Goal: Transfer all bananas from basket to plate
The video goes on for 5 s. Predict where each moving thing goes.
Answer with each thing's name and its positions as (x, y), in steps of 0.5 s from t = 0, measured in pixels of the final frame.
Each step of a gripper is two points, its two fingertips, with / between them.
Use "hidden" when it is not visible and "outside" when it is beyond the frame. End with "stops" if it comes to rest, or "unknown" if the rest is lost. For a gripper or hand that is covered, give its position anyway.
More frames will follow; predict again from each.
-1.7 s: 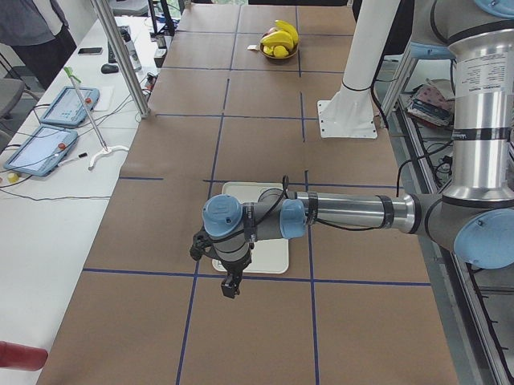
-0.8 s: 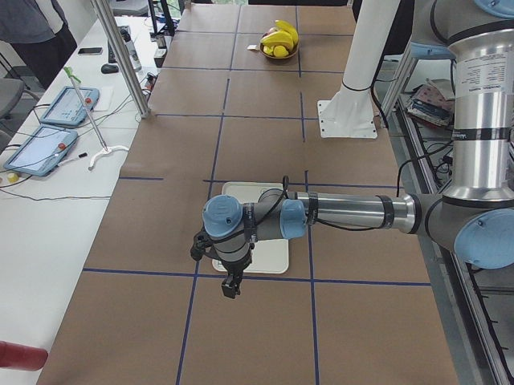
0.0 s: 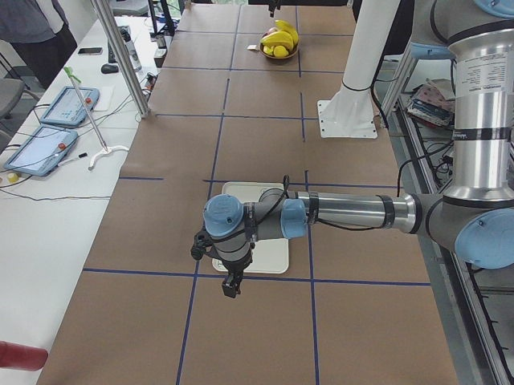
bright yellow banana: (288, 30) (288, 30) (288, 30) (289, 30) (290, 30) (283, 30) (276, 30) (272, 42) (270, 64) (271, 72) (273, 77)
robot's left gripper: (237, 292)/(249, 263) (237, 291)/(249, 263) (237, 291)/(248, 263) (237, 291)/(249, 263) (237, 291)/(249, 263) (236, 287)/(248, 259) (213, 240)/(232, 220) (218, 194)/(235, 175) (237, 151)/(254, 135) (258, 113)/(273, 98) (276, 102)/(291, 87)
robot's right gripper: (275, 20)/(281, 13) (277, 27)/(284, 19) (279, 31)/(285, 23) (282, 31)/(284, 28) (284, 28)/(286, 25) (287, 22)/(289, 21) (272, 27)/(274, 26) (259, 48)/(262, 48) (260, 72)/(263, 72) (262, 86)/(265, 86) (263, 88)/(266, 89)

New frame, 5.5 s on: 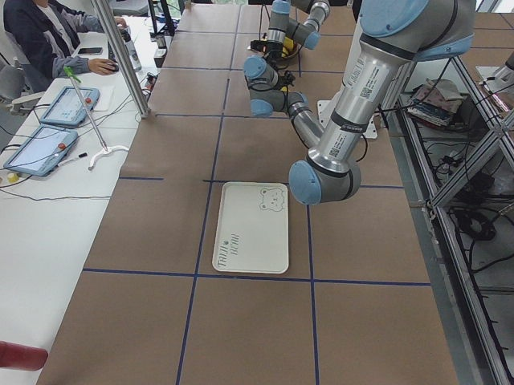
bright yellow banana: (275, 82) (275, 82) hidden hidden hidden hidden (234, 146) (241, 179) (249, 213) (253, 234) (252, 242)
robot's left gripper: (279, 99)/(293, 86) (280, 97)/(291, 86) (282, 96)/(289, 89) (282, 95)/(288, 89) (269, 97)/(274, 91) (244, 122)/(248, 115) (243, 165)/(244, 157) (249, 219)/(249, 211) (254, 231)/(254, 223) (258, 239)/(258, 231) (259, 247)/(260, 239)
robot's right gripper: (267, 90)/(270, 91) (269, 91)/(272, 92) (269, 91)/(272, 92) (263, 85)/(270, 87) (259, 79)/(266, 81) (252, 73)/(262, 73) (258, 63)/(267, 58) (262, 61)/(270, 54) stops

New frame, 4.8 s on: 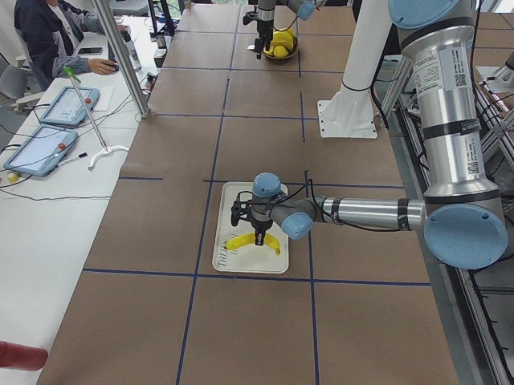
golden yellow banana: (278, 37) (278, 37) (278, 37) (278, 37) (278, 37) (278, 37) (278, 37) (279, 36) (279, 36) (275, 41) (268, 49)
robot's left gripper: (259, 244)/(260, 236) (256, 249)/(257, 241) (251, 252)/(254, 236) (243, 239)/(248, 216) (241, 234)/(246, 212) (241, 233)/(246, 211) (241, 234)/(246, 211) (241, 234)/(246, 212) (241, 235)/(246, 213) (241, 235)/(246, 212) (236, 224)/(242, 202)
robot's right gripper: (261, 61)/(269, 54) (261, 61)/(269, 54) (262, 61)/(269, 54) (268, 55)/(273, 47) (279, 42)/(281, 33) (278, 45)/(278, 35) (284, 50)/(284, 40) (288, 50)/(286, 40) (287, 49)/(287, 44) (287, 42)/(287, 37) (279, 47)/(280, 44)

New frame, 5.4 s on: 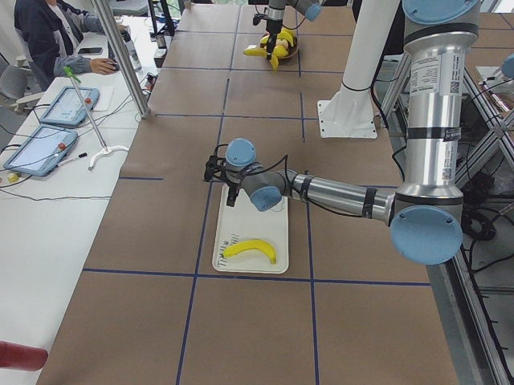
golden yellow banana: (263, 55) (267, 67) (270, 79) (272, 88) stops
robot's left gripper: (232, 203)/(238, 182) (233, 155)/(236, 134) (245, 120)/(245, 99) (259, 100)/(257, 80) (271, 94)/(269, 75) (272, 95)/(270, 77) (270, 94)/(269, 79) (267, 94)/(267, 81) (265, 97)/(265, 84) stops
robot's right gripper: (271, 61)/(272, 59) (270, 76)/(271, 76) (278, 87)/(279, 88) (281, 95)/(281, 97) stops

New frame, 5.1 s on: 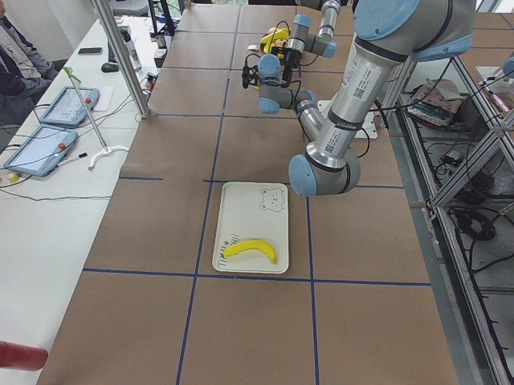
golden yellow banana: (269, 87) (264, 98) (258, 110) (255, 120) (253, 136) (247, 167) (240, 199) (238, 220) (239, 228) (240, 231) (241, 234)
robot's left gripper: (265, 93)/(265, 86) (261, 95)/(261, 89) (251, 109)/(250, 102) (244, 122)/(242, 115) (244, 143)/(241, 138) (243, 175)/(239, 170) (225, 210)/(221, 204) (226, 233)/(221, 227) (228, 242)/(222, 236) (230, 245)/(223, 239) (237, 247)/(222, 230)
robot's right gripper: (284, 94)/(284, 97) (283, 85)/(284, 90) (278, 86)/(280, 87) (266, 78)/(271, 75) (260, 65)/(265, 58) (259, 50)/(262, 43) stops

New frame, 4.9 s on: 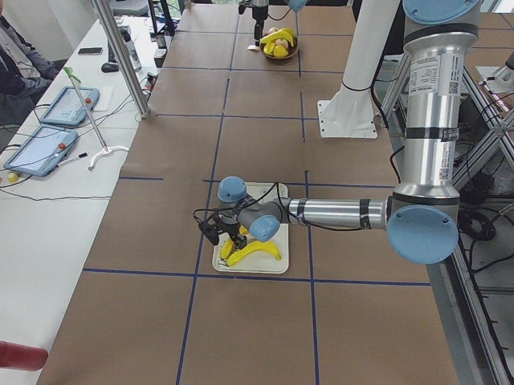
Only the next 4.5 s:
robot's left gripper: (236, 249)/(221, 232) (234, 228)/(221, 209) (229, 211)/(226, 189) (227, 201)/(230, 178) (230, 210)/(240, 189) (231, 214)/(241, 193) stops
robot's right gripper: (260, 49)/(262, 41) (260, 48)/(263, 40) (265, 45)/(266, 36) (275, 34)/(275, 25) (279, 34)/(278, 26) (281, 36)/(280, 29) (284, 38)/(284, 30) (286, 41)/(286, 34) (286, 44)/(286, 37) (286, 43)/(286, 40)

